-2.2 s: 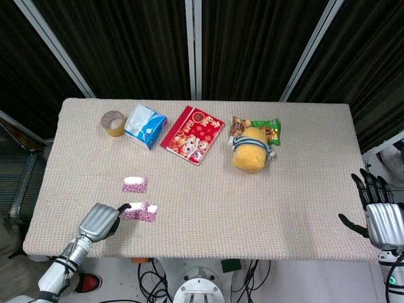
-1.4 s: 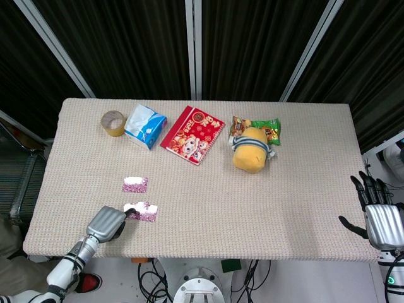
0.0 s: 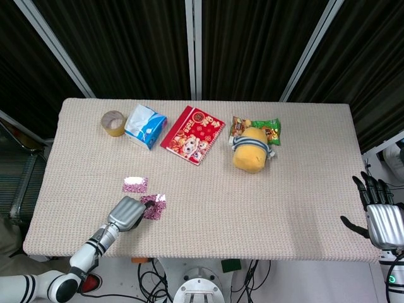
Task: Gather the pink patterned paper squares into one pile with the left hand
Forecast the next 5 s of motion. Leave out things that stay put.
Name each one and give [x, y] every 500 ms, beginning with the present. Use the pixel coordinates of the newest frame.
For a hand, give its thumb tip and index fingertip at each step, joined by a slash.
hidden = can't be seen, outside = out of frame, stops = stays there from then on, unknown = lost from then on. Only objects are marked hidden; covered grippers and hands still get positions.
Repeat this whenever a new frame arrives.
pink patterned paper square: [153, 202] [158, 199] [163, 197] [168, 195] stops
pink patterned paper square: [150, 211] [150, 211] [150, 211] [150, 211] [150, 211] [150, 211] [150, 211] [150, 211] [150, 212] [146, 205] [140, 194]
left robot hand: [143, 215]/[155, 203] [147, 211]/[159, 200] [153, 209]/[164, 198] [157, 207]/[169, 196] [155, 208]/[166, 193] [146, 217]/[156, 194] [146, 226]/[151, 199] [143, 221]/[151, 200] [140, 219]/[149, 202] [137, 212]/[145, 195] [132, 201]/[138, 185]
right robot hand: [341, 217]/[353, 176] [343, 216]/[356, 176] [345, 215]/[359, 175] [345, 215]/[359, 175] [344, 214]/[358, 174] [348, 213]/[364, 173] [353, 211]/[371, 171] [351, 212]/[368, 171] stops

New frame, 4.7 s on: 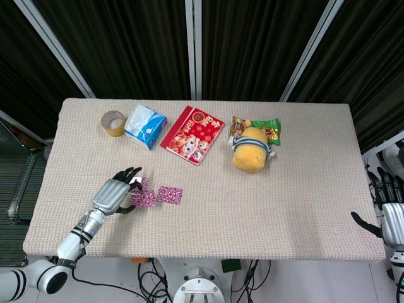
pink patterned paper square: [170, 195] [170, 195] [170, 195] [170, 195] [170, 195] [170, 195] [170, 195] [170, 195] [171, 195] [163, 193] [149, 188]
pink patterned paper square: [143, 198] [137, 191] [133, 185] stops
left robot hand: [135, 206]/[141, 189] [128, 198]/[135, 182] [125, 192]/[132, 177] [126, 191]/[133, 175] [126, 192]/[134, 174] [130, 193]/[140, 172] [155, 204]/[168, 183] [165, 204]/[177, 186] [166, 203]/[177, 187] [160, 200]/[168, 185] [146, 196]/[152, 181]
right robot hand: [351, 212]/[368, 171] [351, 212]/[367, 171] [350, 212]/[365, 171] [348, 211]/[364, 170] [350, 211]/[366, 170] [354, 209]/[373, 169] [356, 209]/[375, 169] [356, 209]/[376, 169] [357, 210]/[377, 170] [356, 210]/[375, 170] [353, 211]/[371, 170]

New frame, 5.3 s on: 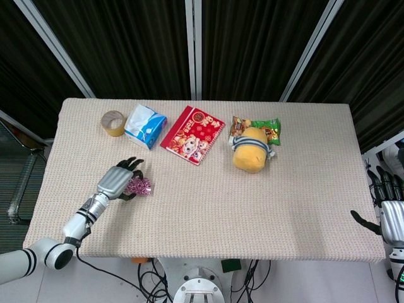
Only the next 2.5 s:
pink patterned paper square: [139, 186] [134, 184] [132, 184] stops
left robot hand: [136, 193]/[142, 179] [133, 191]/[138, 176] [130, 191]/[136, 176] [128, 191]/[135, 175] [127, 193]/[136, 174] [128, 193]/[138, 169]

